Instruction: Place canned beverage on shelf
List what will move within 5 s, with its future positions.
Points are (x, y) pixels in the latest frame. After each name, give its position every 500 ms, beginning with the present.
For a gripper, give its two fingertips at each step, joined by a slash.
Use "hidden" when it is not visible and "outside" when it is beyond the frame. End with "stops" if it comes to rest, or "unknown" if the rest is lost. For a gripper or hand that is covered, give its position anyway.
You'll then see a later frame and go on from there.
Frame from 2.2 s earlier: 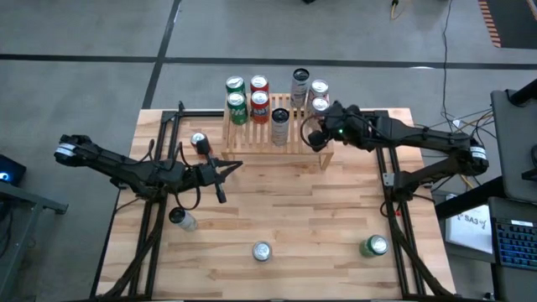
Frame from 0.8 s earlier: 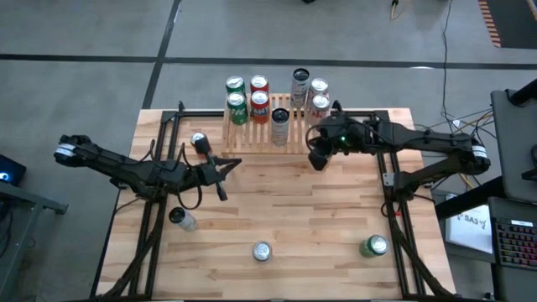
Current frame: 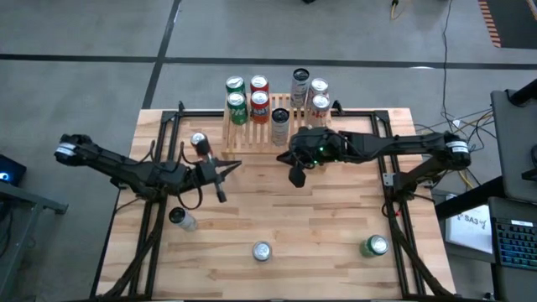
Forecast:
robot's left gripper: (242, 162)/(242, 162) (241, 178)/(241, 178) (236, 191)/(236, 191) (222, 202)/(222, 202) (219, 208)/(219, 208) (198, 208)/(198, 208) (186, 215)/(186, 215) (177, 214)/(178, 215) (172, 205)/(174, 221) (173, 203)/(175, 223) (176, 207)/(178, 228)
robot's right gripper: (277, 158)/(277, 158) (275, 159)/(275, 159) (276, 160)/(276, 160) (277, 161)/(277, 161) (277, 161)/(277, 161) (276, 162)/(276, 162) (276, 163)/(276, 163) (275, 166)/(275, 166) (275, 170)/(275, 170) stops

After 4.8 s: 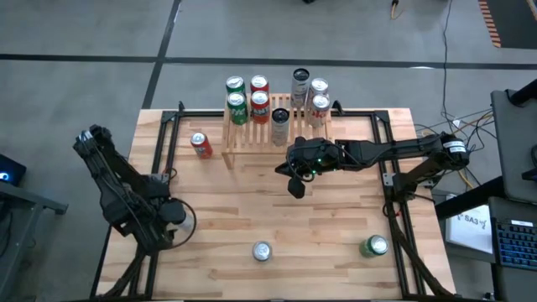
tall silver can with black lid: (183, 219) (183, 219) (183, 219) (183, 219) (183, 219) (183, 219) (183, 219) (183, 220) (189, 220) (206, 201) (223, 161)
robot's left gripper: (174, 208)/(176, 229) (178, 209)/(179, 230) (180, 207)/(182, 227) (177, 207)/(180, 227) (174, 206)/(178, 226) (173, 207)/(176, 229) (174, 207)/(178, 231) (178, 207)/(183, 229) (179, 214)/(183, 228) (198, 192)/(202, 208) (212, 146)/(218, 162)
robot's right gripper: (275, 170)/(275, 170) (275, 171)/(275, 170) (275, 173)/(275, 173) (275, 173)/(275, 173) (274, 176)/(274, 176) (273, 176)/(273, 176) (273, 176)/(273, 176) (273, 176)/(273, 176) (277, 183)/(277, 183) (292, 194)/(292, 194) (301, 195)/(301, 195)

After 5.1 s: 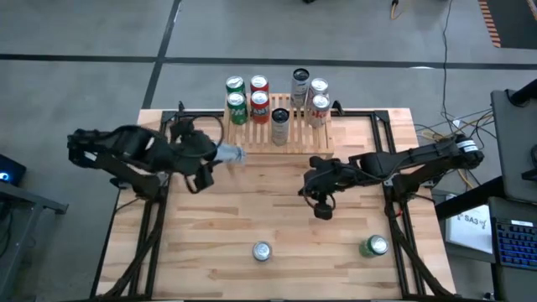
tall silver can with black lid: (227, 153) (238, 169) (248, 176) (254, 179) (255, 179) (257, 178) (267, 173) (287, 155) (307, 138) (302, 135) (300, 133)
robot's left gripper: (214, 144)/(220, 159) (233, 162)/(236, 177) (242, 166)/(245, 181) (249, 168)/(252, 184) (251, 169)/(253, 184) (252, 166)/(254, 187) (247, 160)/(248, 181) (240, 165)/(242, 182) (243, 167)/(245, 184) stops
robot's right gripper: (298, 195)/(298, 195) (286, 177)/(286, 177) (275, 185)/(276, 176) (261, 189)/(264, 169) (252, 188)/(256, 169) (254, 184)/(257, 171) (264, 181)/(267, 168) (285, 170)/(288, 157) (302, 143)/(307, 132) (295, 138)/(302, 128) (294, 136)/(301, 126)

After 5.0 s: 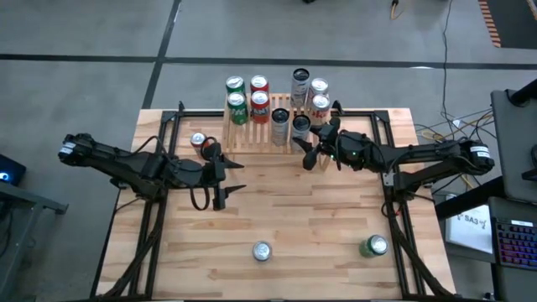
robot's left gripper: (244, 167)/(246, 184) (246, 169)/(248, 186) (252, 177)/(253, 194) (249, 178)/(250, 196) (249, 178)/(250, 195) (249, 177)/(250, 195) (249, 177)/(250, 194) (249, 177)/(250, 194) (249, 176)/(250, 194) (249, 176)/(250, 194) (250, 172)/(251, 189)
robot's right gripper: (294, 136)/(301, 126) (296, 135)/(304, 126) (296, 136)/(304, 126) (296, 136)/(304, 126) (295, 137)/(305, 126) (295, 138)/(305, 125) (294, 135)/(305, 122) (293, 127)/(304, 114) (296, 118)/(307, 103) (309, 134)/(317, 121) (317, 132)/(317, 132)

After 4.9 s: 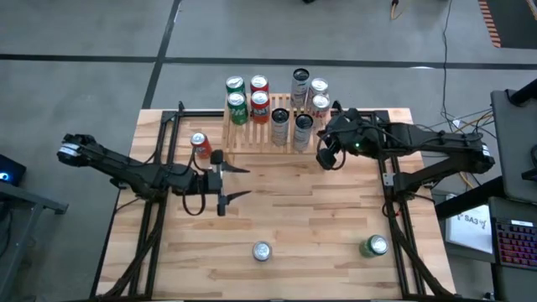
robot's left gripper: (250, 173)/(251, 190) (250, 171)/(251, 189) (250, 171)/(251, 189) (250, 172)/(251, 189) (249, 169)/(251, 187) (243, 159)/(246, 176) (232, 154)/(234, 168) (232, 153)/(233, 162) stops
robot's right gripper: (317, 133)/(317, 133) (313, 127)/(313, 127) (312, 125)/(312, 125) (311, 122)/(311, 121) (313, 123)/(313, 123) (303, 142)/(303, 142) (294, 139)/(294, 139) (298, 122)/(298, 121) stops

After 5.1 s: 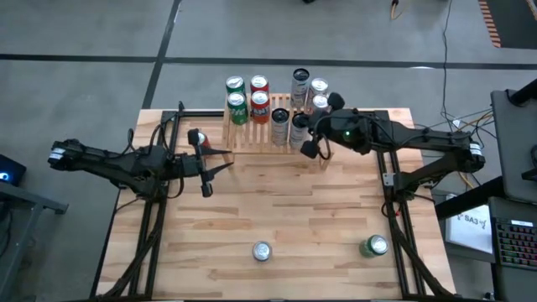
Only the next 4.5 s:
robot's right gripper: (299, 117)/(299, 117) (301, 103)/(301, 103) (301, 83)/(301, 82) (301, 73)/(301, 73) (297, 71)/(297, 71) (297, 73)/(297, 73) (297, 78)/(297, 78) (295, 81)/(295, 81) (295, 82)/(295, 82) (301, 61)/(301, 61)

